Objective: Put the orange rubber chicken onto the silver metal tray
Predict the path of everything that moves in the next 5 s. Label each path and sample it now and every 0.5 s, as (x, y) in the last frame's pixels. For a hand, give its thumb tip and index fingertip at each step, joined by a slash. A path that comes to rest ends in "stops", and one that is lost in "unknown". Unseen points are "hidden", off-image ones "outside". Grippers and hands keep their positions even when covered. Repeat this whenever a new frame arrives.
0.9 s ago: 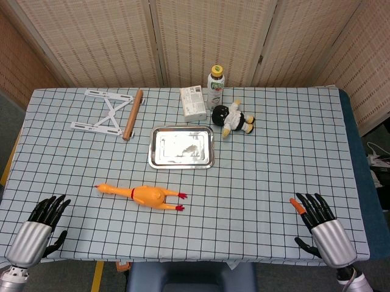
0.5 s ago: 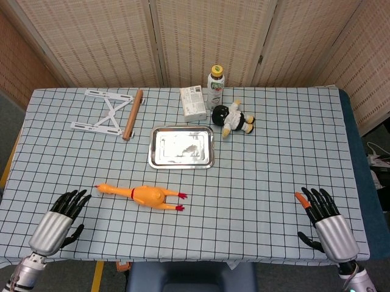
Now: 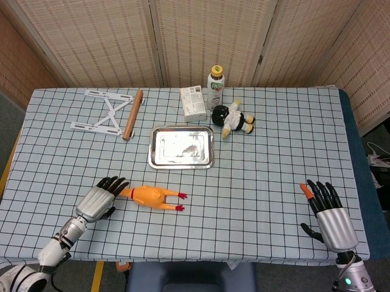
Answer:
orange rubber chicken: (145, 196) (145, 197) (150, 200) (158, 198) (163, 195) (164, 196) (165, 196) (165, 196) (166, 196) (166, 195) (166, 193)
left robot hand: (114, 207)/(129, 182) (125, 200)/(135, 177) (130, 198)/(138, 189) (138, 196)/(146, 186) (143, 193)/(151, 183) (144, 194)/(152, 184) (144, 194)/(152, 184) (144, 193)/(151, 183) stops
right robot hand: (302, 224)/(301, 185) (305, 220)/(306, 181) (292, 218)/(290, 178) (233, 219)/(226, 177) (186, 220)/(176, 178) (176, 215)/(170, 183) (176, 214)/(169, 184) (180, 217)/(167, 175) (174, 215)/(163, 176) (174, 212)/(164, 180) (184, 213)/(171, 171)

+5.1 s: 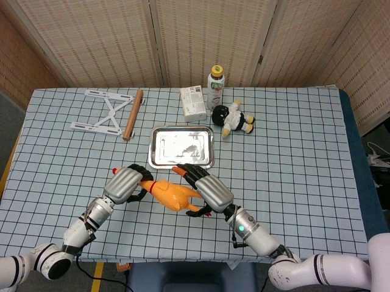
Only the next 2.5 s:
orange rubber chicken: (166, 193) (175, 175) (174, 150) (185, 148) stops
silver metal tray: (182, 147) (182, 147) (182, 147) (190, 145) stops
left robot hand: (145, 190)/(152, 180) (152, 173)/(159, 163) (152, 155)/(158, 141) (166, 160)/(173, 131) (164, 166)/(174, 137) (155, 179)/(166, 150)
right robot hand: (186, 213)/(172, 169) (238, 212)/(229, 168) (269, 204)/(263, 161) (266, 203)/(261, 159) (273, 208)/(269, 164) (280, 214)/(275, 171)

